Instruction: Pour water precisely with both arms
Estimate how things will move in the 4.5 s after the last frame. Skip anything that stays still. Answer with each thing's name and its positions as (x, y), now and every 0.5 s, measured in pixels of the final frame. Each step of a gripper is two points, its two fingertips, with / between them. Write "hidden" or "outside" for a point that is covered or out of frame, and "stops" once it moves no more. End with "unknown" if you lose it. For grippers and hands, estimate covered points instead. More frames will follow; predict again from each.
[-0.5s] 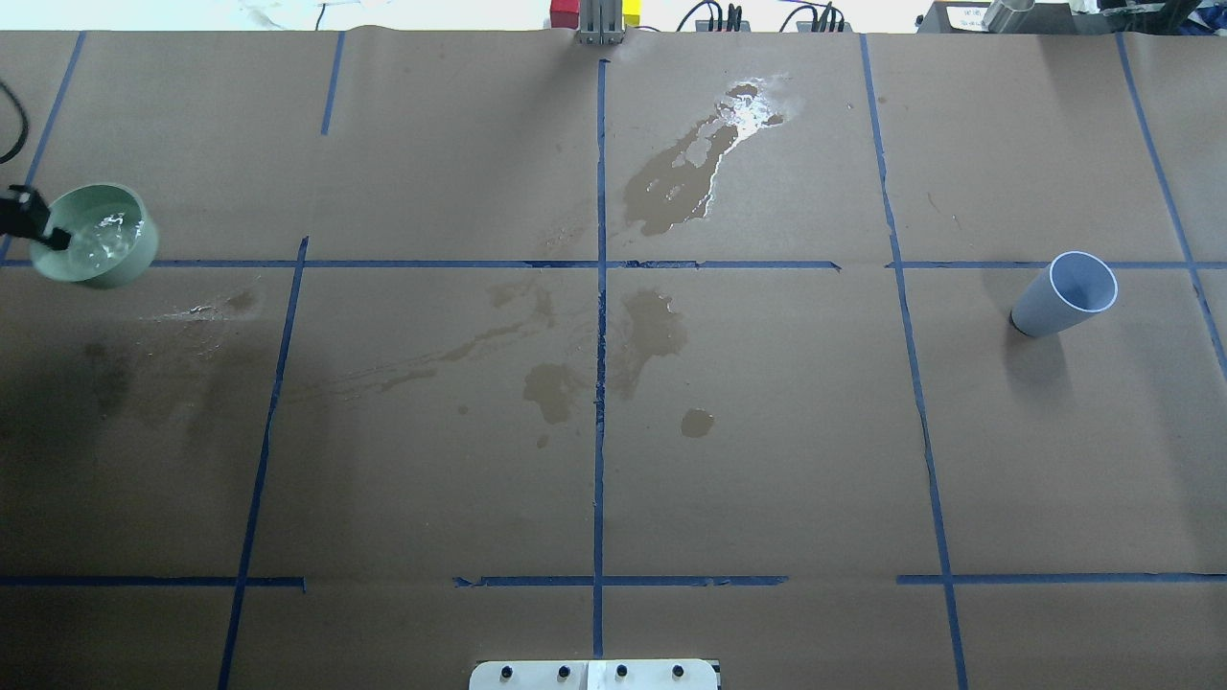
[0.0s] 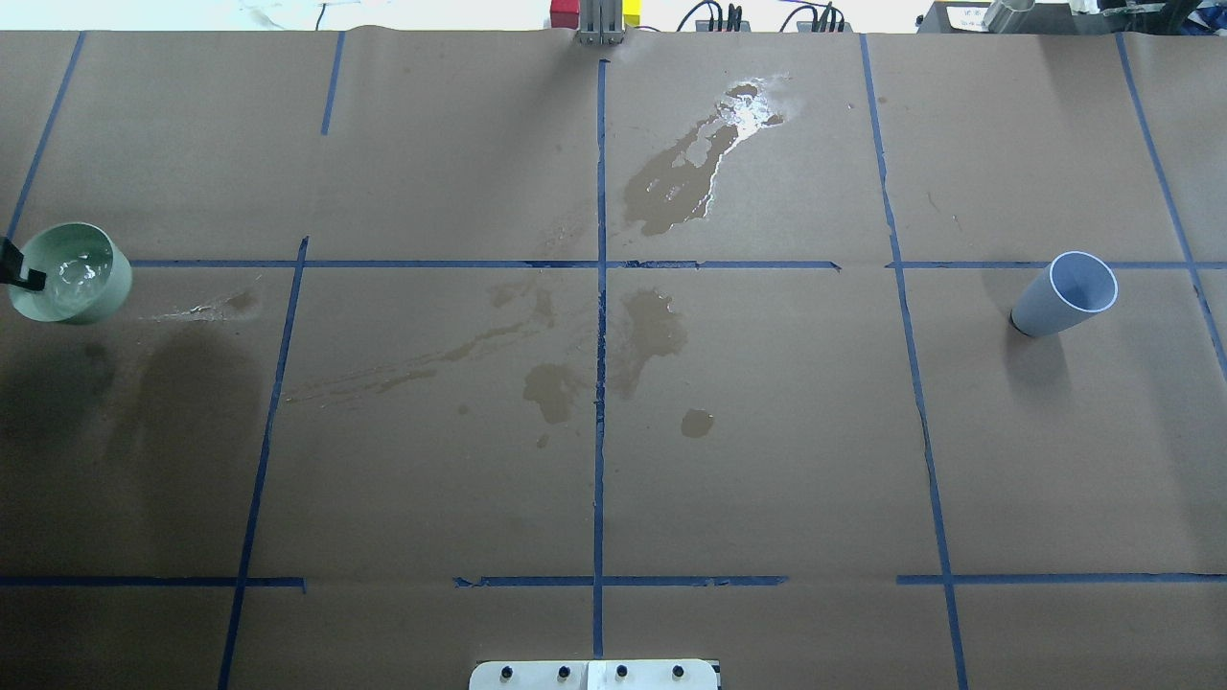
pale green bowl: (71, 274) (99, 296) (127, 317) (146, 332) stops
robot's left gripper: (40, 286)/(42, 286) (94, 318)/(96, 317) (109, 340)/(114, 339) (94, 341)/(128, 338) (40, 313)/(97, 312) outside outside outside stops

